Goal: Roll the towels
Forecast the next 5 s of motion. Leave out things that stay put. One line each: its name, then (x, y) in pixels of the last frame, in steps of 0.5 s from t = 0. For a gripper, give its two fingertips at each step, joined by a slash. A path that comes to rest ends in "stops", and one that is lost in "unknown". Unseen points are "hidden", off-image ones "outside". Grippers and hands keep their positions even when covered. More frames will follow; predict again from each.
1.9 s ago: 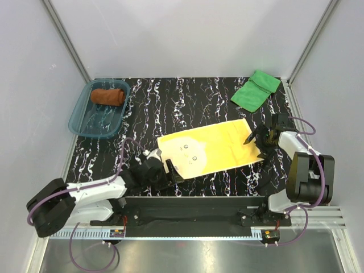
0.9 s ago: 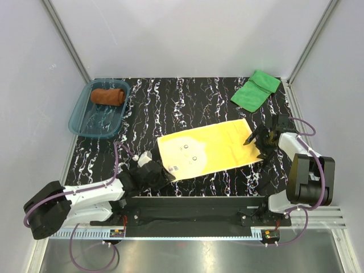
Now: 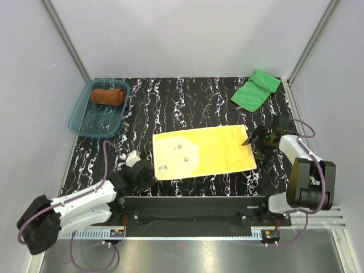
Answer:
yellow towel: (203, 152) (196, 153) (188, 153) (185, 153) (186, 153) (187, 152) (187, 146) (187, 140) (187, 138) stops
robot's left gripper: (156, 179)/(156, 179) (146, 173)/(146, 173) (134, 168)/(134, 168) (133, 168)/(133, 168) (134, 168)/(134, 168) (135, 167)/(135, 167) (137, 147)/(137, 147) (139, 135)/(139, 135) (140, 127)/(140, 127) (141, 122)/(143, 120) (135, 121)/(147, 112)
robot's right gripper: (243, 144)/(255, 156) (241, 154)/(251, 167) (226, 166)/(236, 178) (227, 174)/(232, 181) (227, 179)/(229, 181) (232, 174)/(232, 175) (230, 154)/(230, 154) (228, 141)/(229, 141) (229, 137)/(230, 137) (225, 126)/(240, 136) (229, 124)/(243, 132)

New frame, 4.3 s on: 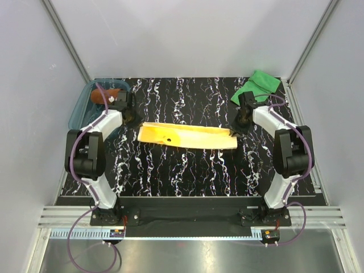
yellow towel: (187, 136) (186, 136) (186, 135) (187, 136) (189, 141) (184, 142) (179, 143) (175, 144) stops
robot's left gripper: (141, 125)/(141, 125) (137, 122)/(149, 113) (137, 132)/(149, 123) (143, 140)/(154, 133) (149, 120)/(158, 114) (168, 108)/(178, 103) (156, 109)/(168, 104) (146, 127)/(160, 122) (143, 146)/(157, 141) (152, 162)/(160, 160) (153, 179)/(154, 179)
robot's right gripper: (231, 134)/(232, 135) (228, 120)/(243, 129) (223, 127)/(227, 129) (220, 134)/(223, 135) (215, 155)/(218, 157) (184, 170)/(187, 172) (183, 165)/(189, 166) (185, 181)/(191, 181) (170, 192)/(176, 192) (178, 180)/(179, 180) (183, 172)/(183, 172)

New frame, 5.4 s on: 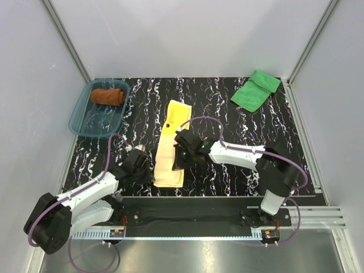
yellow towel: (173, 144) (173, 146) (176, 150) (176, 150) (176, 151) stops
robot's left gripper: (154, 179)/(154, 179) (154, 181)/(155, 181) (147, 179)/(160, 175) (157, 123)/(162, 122) (172, 114)/(175, 113) (172, 107)/(175, 106) (157, 108)/(170, 105) (160, 114)/(168, 112) (167, 112)/(167, 112) (168, 110)/(168, 110) (153, 106)/(164, 102)
robot's right gripper: (173, 169)/(173, 169) (179, 180)/(179, 180) (190, 183)/(190, 183) (171, 174)/(171, 174) (162, 180)/(162, 180) (162, 186)/(162, 186) (162, 187)/(162, 187) (162, 187)/(162, 187) (162, 187)/(162, 187) (161, 187)/(161, 187) (162, 185)/(163, 185)

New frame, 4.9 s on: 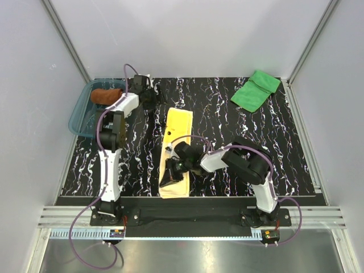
robot's left gripper: (155, 107)/(166, 103) (142, 111)/(155, 106) (157, 166)/(169, 165) (157, 167)/(168, 165) (155, 173)/(166, 171) (154, 175)/(165, 173) (155, 175)/(165, 173) (155, 175)/(165, 174) (155, 175)/(165, 173) (156, 175)/(165, 173) (153, 174)/(163, 173)
robot's right gripper: (162, 186)/(162, 186) (165, 171)/(178, 169) (192, 197)/(202, 194) (174, 198)/(184, 189) (170, 198)/(179, 188) (171, 201)/(180, 192) (169, 197)/(179, 187) (171, 197)/(182, 187) (171, 197)/(178, 191) (172, 197)/(173, 196) (170, 198)/(171, 197)

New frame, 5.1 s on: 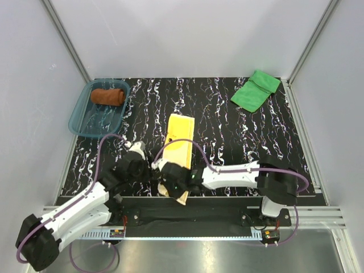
robot's left gripper: (152, 174)/(162, 172) (150, 175)/(160, 173) (153, 174)/(162, 172) (153, 175)/(161, 174) (153, 175)/(161, 174) (154, 175)/(161, 174) (156, 175)/(165, 174) (158, 172)/(168, 173) (164, 172)/(166, 172) (159, 173)/(159, 173) (152, 172)/(166, 171)
robot's right gripper: (170, 195)/(171, 195) (169, 193)/(169, 192) (166, 186)/(167, 185) (164, 180)/(167, 178) (160, 175)/(163, 173) (164, 162)/(170, 158) (185, 145)/(194, 139) (190, 159)/(200, 154) (192, 162)/(201, 158) (192, 163)/(201, 159) (184, 173)/(194, 166)

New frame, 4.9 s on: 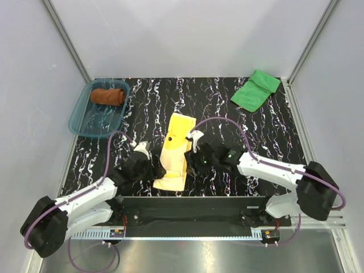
robot's left gripper: (152, 172)/(166, 171) (148, 166)/(164, 163) (141, 168)/(156, 163) (141, 168)/(156, 163) (141, 168)/(156, 163) (141, 168)/(156, 163) (141, 168)/(157, 163) (141, 167)/(155, 162) (141, 166)/(155, 162) (149, 161)/(161, 160) (158, 161)/(165, 164)
robot's right gripper: (187, 171)/(196, 165) (176, 190)/(184, 180) (169, 195)/(177, 181) (171, 189)/(181, 174) (167, 192)/(176, 177) (171, 192)/(179, 180) (170, 187)/(173, 183) (168, 190)/(169, 189) (170, 186)/(171, 186) (172, 180)/(173, 180) (173, 176)/(174, 176)

